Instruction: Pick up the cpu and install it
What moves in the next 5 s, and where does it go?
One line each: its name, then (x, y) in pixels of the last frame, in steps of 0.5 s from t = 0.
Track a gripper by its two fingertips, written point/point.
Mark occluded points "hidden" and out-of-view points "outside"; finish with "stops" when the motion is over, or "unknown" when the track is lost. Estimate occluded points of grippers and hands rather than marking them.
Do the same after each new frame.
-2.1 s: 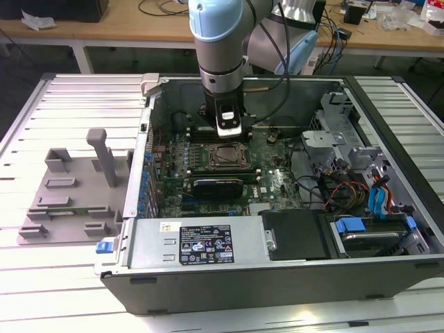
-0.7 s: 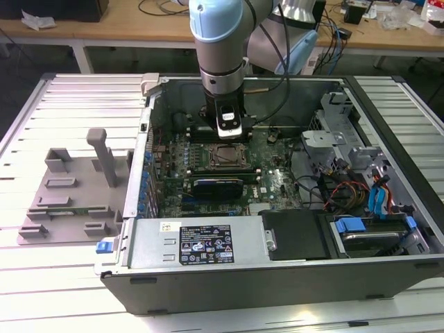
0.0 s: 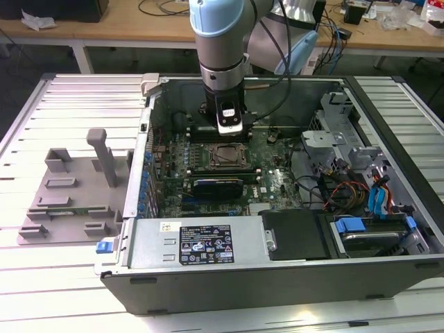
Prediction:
gripper: (230, 139)/(230, 139) (231, 142)/(231, 142) (231, 146)/(231, 146) (232, 150)/(232, 150) (232, 151)/(231, 151) (227, 152)/(227, 152) (227, 152)/(226, 152) (226, 152)/(226, 152) (226, 150)/(226, 150) (227, 147)/(227, 147) (227, 145)/(227, 145)

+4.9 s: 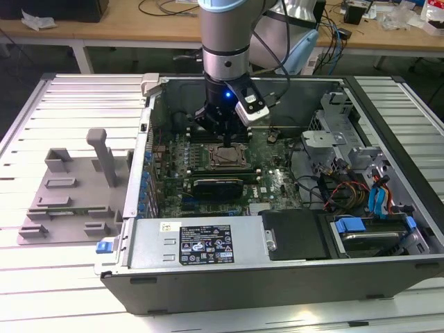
gripper: (227, 145)/(227, 145) (228, 144)/(228, 144) (228, 144)/(228, 144) (228, 144)/(228, 144) (228, 145)/(228, 145) (229, 151)/(229, 151) (230, 155)/(229, 155) (230, 159)/(230, 159) (228, 160)/(228, 160) (226, 161)/(225, 161) (225, 162)/(225, 162)

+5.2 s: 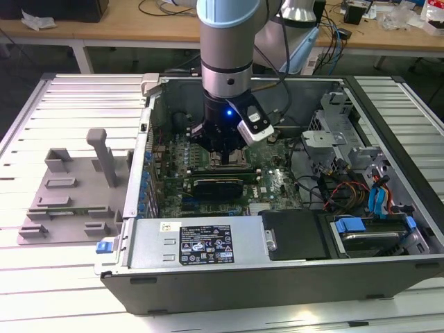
gripper: (225, 162)/(225, 162) (224, 164)/(224, 164) (222, 164)/(222, 164) (220, 165)/(220, 165) (218, 166)/(218, 166) (217, 166)/(217, 166) (217, 167)/(217, 167) (216, 166)/(215, 166) stops

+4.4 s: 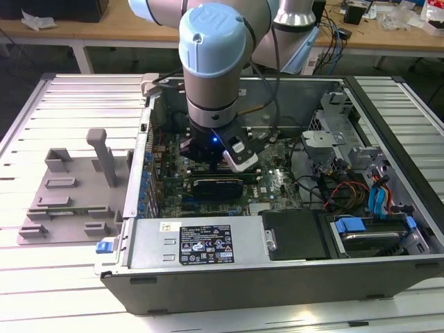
gripper: (214, 167)/(213, 167) (213, 167)/(212, 168) (211, 167)/(211, 167) (210, 166)/(209, 166) (209, 166)/(208, 166) (208, 166)/(208, 166) (208, 165)/(208, 165) (208, 158)/(208, 158) (218, 159)/(218, 159) (225, 157)/(225, 157) (228, 153)/(228, 153)

